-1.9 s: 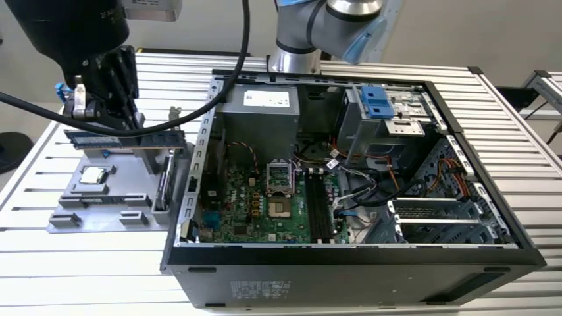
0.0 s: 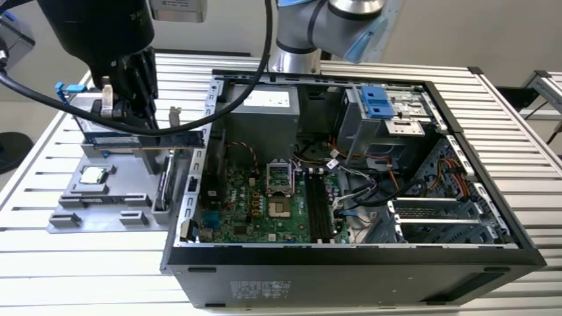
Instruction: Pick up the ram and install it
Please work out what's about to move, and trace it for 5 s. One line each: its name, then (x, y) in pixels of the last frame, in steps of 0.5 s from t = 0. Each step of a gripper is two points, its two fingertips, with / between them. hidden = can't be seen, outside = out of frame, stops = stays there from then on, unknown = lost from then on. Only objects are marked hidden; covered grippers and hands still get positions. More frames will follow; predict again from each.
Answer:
RAM stick: (144, 140) (149, 140) (155, 140) (160, 140) (165, 140) (170, 140) (174, 140) (180, 140) (187, 140) (194, 140) (200, 140)
gripper: (153, 141)/(153, 141) (159, 141)/(159, 141) (164, 141)/(164, 141) (169, 141)/(169, 141) (174, 141)/(174, 141) (178, 141)/(178, 141) (183, 141)/(183, 141) (189, 142)/(189, 142) (195, 142)/(195, 142) (202, 142)/(202, 142) (208, 142)/(208, 142)

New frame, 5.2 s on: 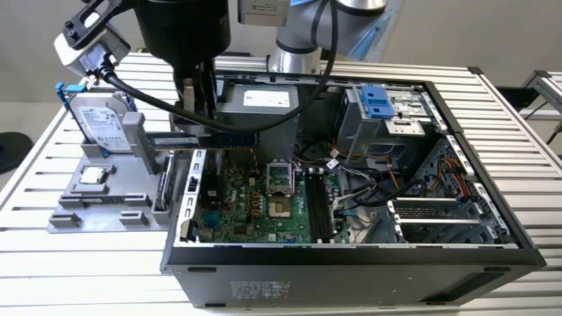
RAM stick: (203, 140) (208, 140) (215, 140) (220, 140) (226, 141) (231, 141) (237, 141) (241, 141) (248, 141) (254, 141) (260, 141)
gripper: (210, 142)/(210, 142) (216, 142)/(216, 142) (222, 142)/(222, 142) (227, 142)/(227, 142) (232, 142)/(232, 142) (237, 142)/(237, 142) (242, 142)/(242, 142) (248, 142)/(248, 142) (254, 142)/(254, 142) (260, 142)/(260, 142) (266, 143)/(266, 143)

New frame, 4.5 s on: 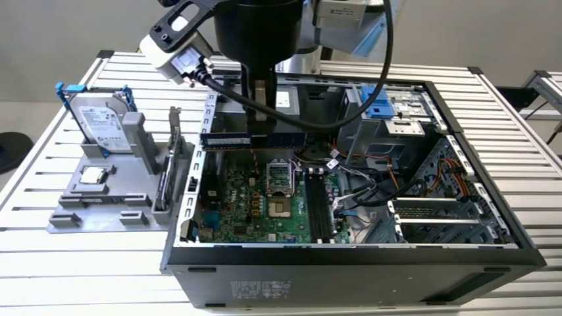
RAM stick: (254, 141) (260, 141) (266, 141) (272, 141) (278, 141) (284, 141) (290, 141) (296, 141) (302, 141) (307, 141) (312, 141)
gripper: (260, 142)/(260, 142) (266, 143)/(266, 143) (273, 143)/(273, 143) (279, 143)/(279, 143) (285, 143)/(285, 143) (291, 143)/(291, 143) (296, 143)/(296, 143) (302, 143)/(302, 143) (307, 143)/(307, 143) (312, 143)/(312, 143) (316, 143)/(316, 143)

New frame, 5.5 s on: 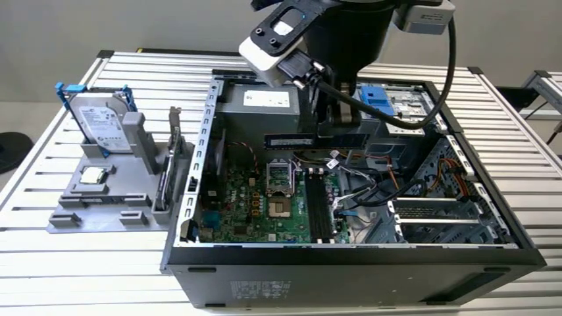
RAM stick: (316, 141) (322, 142) (327, 142) (333, 142) (337, 142) (341, 142) (344, 142) (347, 142) stops
gripper: (320, 143)/(320, 143) (325, 143)/(325, 143) (331, 143)/(331, 143) (336, 143)/(336, 143) (341, 144)/(341, 144) (345, 144)/(345, 144) (348, 144)/(348, 144) (350, 144)/(350, 144) stops

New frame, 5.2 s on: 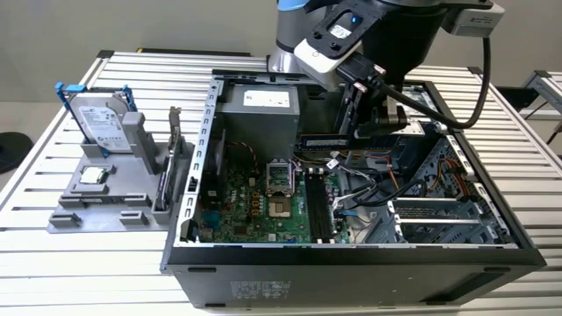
RAM stick: (350, 142) (350, 140) (349, 137) (348, 135) (347, 133) (346, 130) (345, 127) (344, 125) (344, 124) stops
gripper: (353, 144)/(353, 144) (353, 142)/(353, 142) (352, 138)/(352, 138) (351, 137)/(351, 137) (350, 135)/(350, 135) (349, 132)/(349, 132) (348, 130)/(348, 130) (347, 127)/(347, 127) (347, 126)/(347, 126) stops

